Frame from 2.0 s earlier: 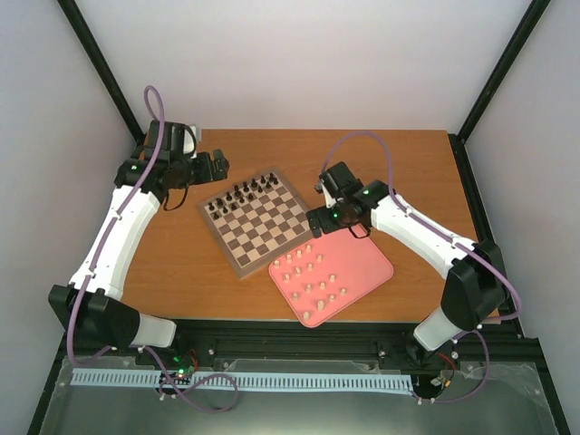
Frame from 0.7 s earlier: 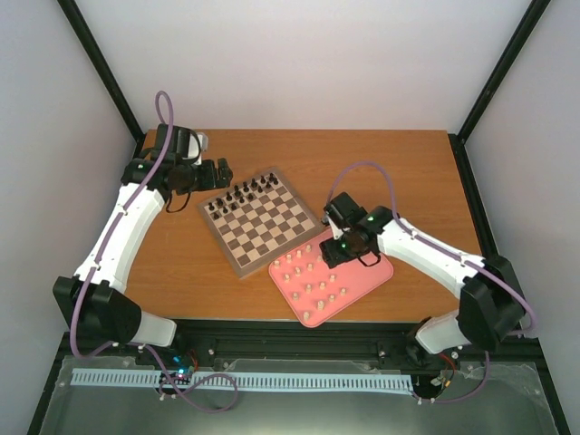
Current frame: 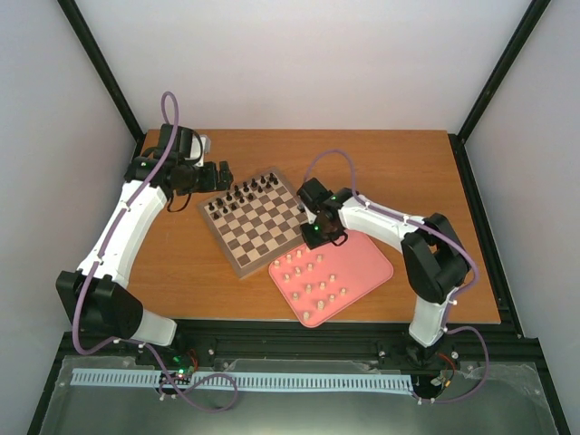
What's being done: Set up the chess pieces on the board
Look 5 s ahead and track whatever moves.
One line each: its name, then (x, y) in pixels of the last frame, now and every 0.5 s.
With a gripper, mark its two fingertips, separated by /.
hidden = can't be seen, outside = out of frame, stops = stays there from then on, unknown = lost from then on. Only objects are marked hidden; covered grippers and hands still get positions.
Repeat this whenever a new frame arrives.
white chess pawn: (308, 248) hidden hidden hidden hidden hidden hidden hidden hidden (302, 216) (302, 216)
robot's right gripper: (307, 244)/(319, 240) (305, 248)/(315, 244) (306, 249)/(312, 247) (308, 245)/(311, 244) (299, 207)/(302, 206) (303, 214)/(306, 213) (301, 217)/(304, 216) (300, 217)/(302, 216) (300, 216)/(303, 215) (292, 220)/(309, 213) (308, 235)/(326, 227)

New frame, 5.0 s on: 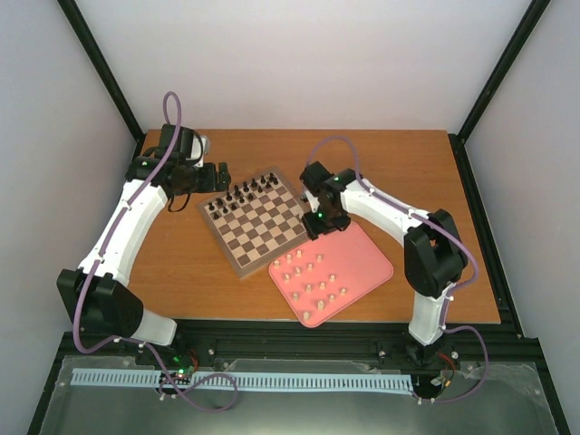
white chess pawn: (319, 258) (319, 258) hidden hidden hidden hidden hidden hidden hidden (293, 220) hidden
robot's right gripper: (309, 237)/(327, 230) (311, 255)/(324, 250) (313, 261)/(323, 257) (318, 255)/(322, 254) (297, 217)/(300, 215) (292, 220)/(295, 219) (292, 224)/(295, 223) (290, 222)/(293, 221) (289, 222)/(296, 220) (283, 224)/(296, 219) (286, 226)/(301, 218)

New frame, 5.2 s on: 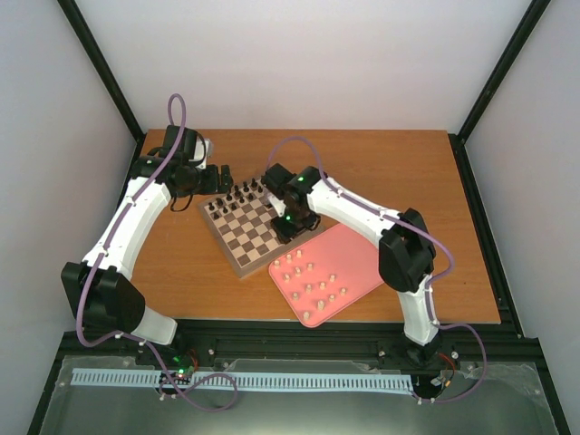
white chess piece: (288, 257) (288, 257) hidden hidden hidden hidden hidden hidden hidden (309, 221) (309, 221)
robot's right gripper: (281, 242)/(294, 234) (283, 258)/(293, 251) (282, 263)/(292, 256) (286, 262)/(291, 259) (288, 252)/(291, 250) (301, 219)/(305, 217) (308, 221)/(312, 219) (307, 224)/(311, 223) (307, 225)/(311, 223) (304, 226)/(313, 222) (299, 221)/(316, 214)

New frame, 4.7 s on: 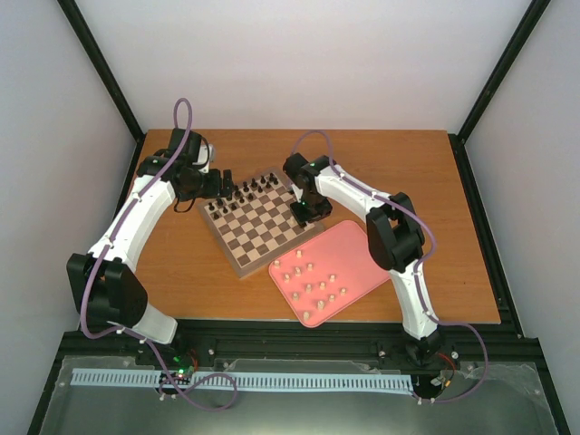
robot's right gripper: (301, 227)/(315, 221) (298, 226)/(314, 218) (286, 252)/(299, 244) (292, 271)/(303, 264) (290, 273)/(300, 266) (291, 272)/(301, 267) (294, 273)/(299, 270) (297, 268)/(299, 266) (294, 225)/(297, 223) stops

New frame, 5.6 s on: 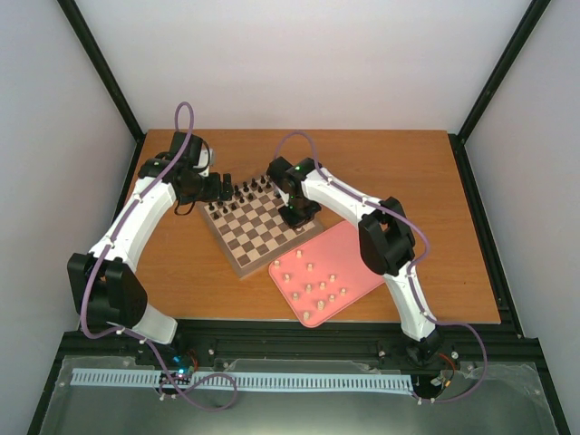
robot's right gripper: (298, 226)/(300, 225) (297, 227)/(302, 223) (290, 227)/(303, 219) (293, 256)/(306, 247) (290, 262)/(302, 254) (292, 257)/(299, 252) (295, 252)/(297, 250) (279, 217)/(282, 215) (281, 225)/(284, 223) stops

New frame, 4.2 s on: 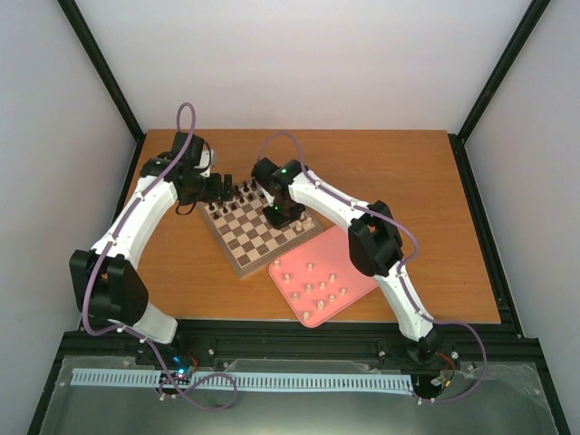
robot's right gripper: (281, 226)/(283, 225) (281, 225)/(284, 224) (280, 229)/(287, 225) (273, 226)/(288, 217) (299, 243)/(315, 234) (304, 265)/(318, 257) (306, 271)/(318, 265) (309, 269)/(313, 267) (299, 243)/(302, 242) (279, 228)/(281, 227) (271, 234)/(274, 233)

